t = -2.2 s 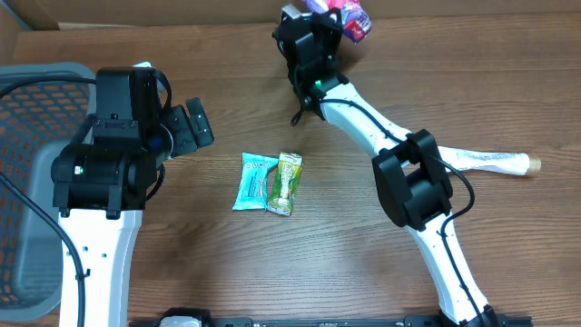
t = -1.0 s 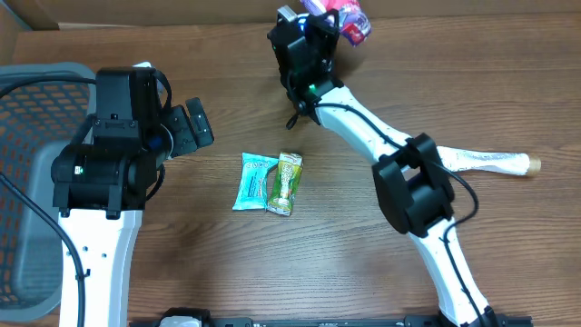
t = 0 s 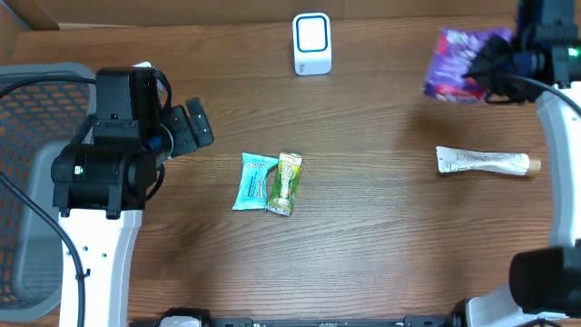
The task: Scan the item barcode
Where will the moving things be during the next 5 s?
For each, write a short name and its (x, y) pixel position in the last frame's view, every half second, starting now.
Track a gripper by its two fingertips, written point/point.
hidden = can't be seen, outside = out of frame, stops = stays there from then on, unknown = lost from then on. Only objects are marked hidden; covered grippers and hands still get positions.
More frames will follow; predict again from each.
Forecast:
purple packet: (466, 65) (481, 113) (478, 124) stops
green pouch: (285, 183) (285, 183) (285, 183) (285, 183) (285, 183) (286, 183) (299, 179) (317, 173) (313, 174) (308, 175) (314, 166)
robot's right gripper: (486, 76)/(487, 77) (493, 123)/(503, 134) (485, 99)/(513, 124) (365, 117)/(397, 127) (281, 179)/(310, 179) (276, 195)/(303, 196) (305, 187)/(319, 188) (312, 183)/(328, 183) (306, 186)/(321, 186) (313, 187)/(314, 187) (318, 158)/(318, 158)

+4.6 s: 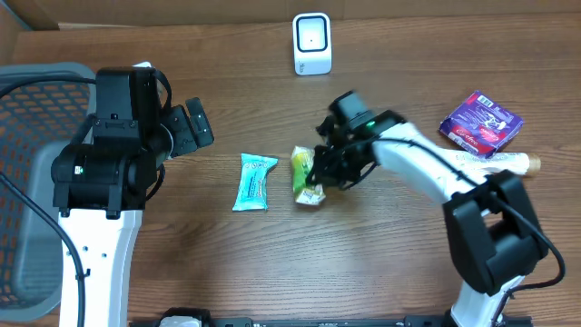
green pouch: (307, 175) (317, 163) (326, 159) (334, 167) (337, 172) (336, 174) (336, 175) (336, 175) (337, 175) (337, 174) (357, 156)
robot's right gripper: (309, 184)/(310, 184) (318, 155)/(318, 155) (328, 168)/(328, 168) (342, 173)/(342, 173) (329, 179)/(347, 171) (332, 150)/(332, 150) (333, 157)/(333, 157) (332, 157)/(332, 157) (334, 182)/(334, 182) (340, 193)/(340, 193) (369, 140)/(384, 138)

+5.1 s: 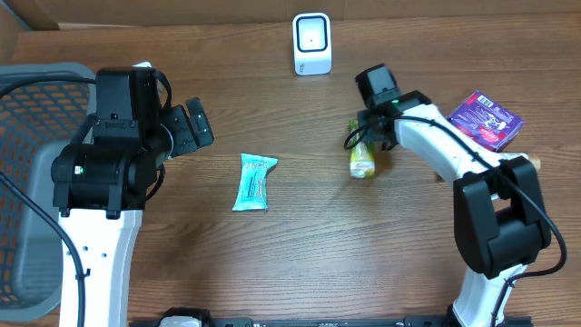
green pouch: (362, 148) (364, 145) (364, 144) (364, 141) (334, 135) (301, 98) (307, 47) (317, 19) (324, 9) hidden hidden
robot's right gripper: (369, 128)/(392, 126) (352, 139)/(386, 136) (349, 163)/(383, 159) (361, 161)/(374, 159) (343, 159)/(348, 158) (301, 120)/(303, 120) (301, 67)/(302, 67) (316, 45)/(322, 43) (336, 42)/(340, 39) (351, 28)/(354, 26) (352, 9)/(355, 6)

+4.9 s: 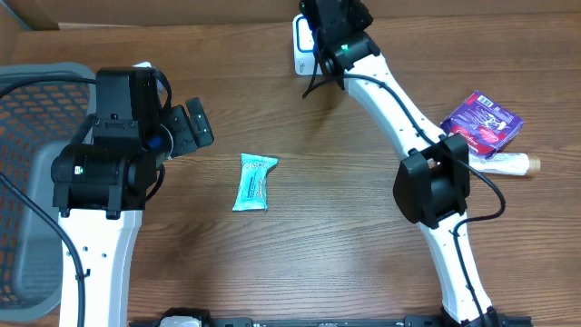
green pouch: hidden (344, 11) (333, 13) (322, 15) (319, 10) (315, 5) (431, 58) (499, 119) (493, 133) stops
robot's right gripper: (353, 7)/(355, 5) (354, 14)/(356, 11) (349, 27)/(352, 25) (343, 36)/(344, 33) (333, 49)/(334, 46) (305, 58)/(307, 54) (476, 76)/(481, 78) (486, 129)/(489, 133) (473, 109)/(503, 136) (338, 104)/(374, 114) (262, 185)/(292, 187)

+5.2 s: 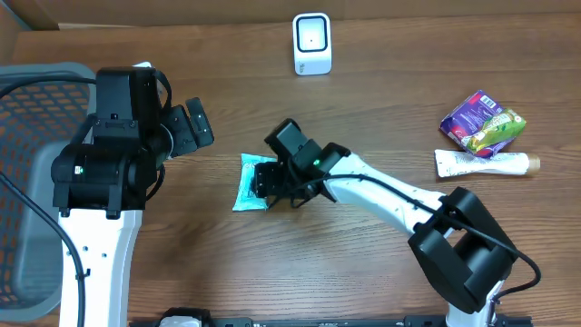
teal packet: (254, 182) (254, 182) (272, 176) (332, 161) (357, 160) (339, 173) (336, 177) stops
robot's right gripper: (252, 189)/(280, 189) (250, 201)/(268, 201) (278, 194)/(278, 194) (353, 163)/(353, 163) (376, 177)/(377, 177) (326, 208)/(340, 194) (313, 168)/(332, 161) (330, 157)/(330, 157) (322, 171)/(322, 171) (319, 165)/(329, 167) (334, 176)/(359, 196)

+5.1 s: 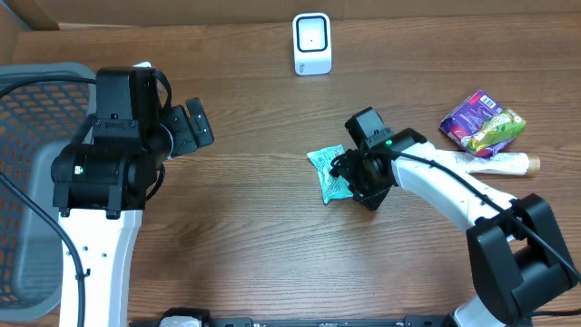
teal packet: (333, 174) (330, 174) (311, 163) (311, 163) (308, 163) (305, 160) (323, 164) (327, 163) (325, 163) (336, 160) (338, 109)
robot's right gripper: (335, 179)/(359, 200) (334, 182)/(345, 194) (336, 179)/(339, 180) (328, 171)/(347, 184) (319, 169)/(332, 178) (319, 168)/(319, 169) (339, 155)/(347, 153) (340, 164)/(361, 160) (334, 167)/(346, 166) (350, 168)/(350, 168) (356, 119)/(356, 119)

